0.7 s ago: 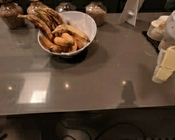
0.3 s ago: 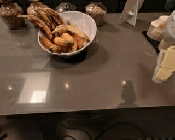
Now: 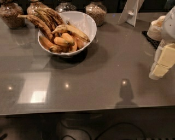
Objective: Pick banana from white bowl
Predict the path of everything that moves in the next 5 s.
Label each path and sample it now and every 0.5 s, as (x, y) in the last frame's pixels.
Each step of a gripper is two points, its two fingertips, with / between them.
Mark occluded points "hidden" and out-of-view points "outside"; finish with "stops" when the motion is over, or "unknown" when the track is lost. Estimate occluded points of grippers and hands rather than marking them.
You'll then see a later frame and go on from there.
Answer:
robot gripper: (153, 77)/(154, 24) (132, 59)/(136, 15) (112, 42)/(118, 6) (100, 31)/(106, 0) (96, 31)/(100, 0) (90, 31)/(92, 0) (86, 29)/(86, 8) (82, 29)/(81, 17) (79, 34)/(78, 20) (76, 37)/(75, 23) (76, 39)/(74, 25)

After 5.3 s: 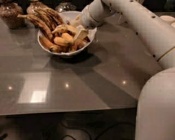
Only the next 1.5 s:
yellow spotted banana: (72, 31) (73, 29) (75, 27) (75, 25)
robot gripper: (76, 40)/(73, 25) (76, 36)/(75, 23) (76, 32)/(76, 21) (77, 30)/(77, 20)

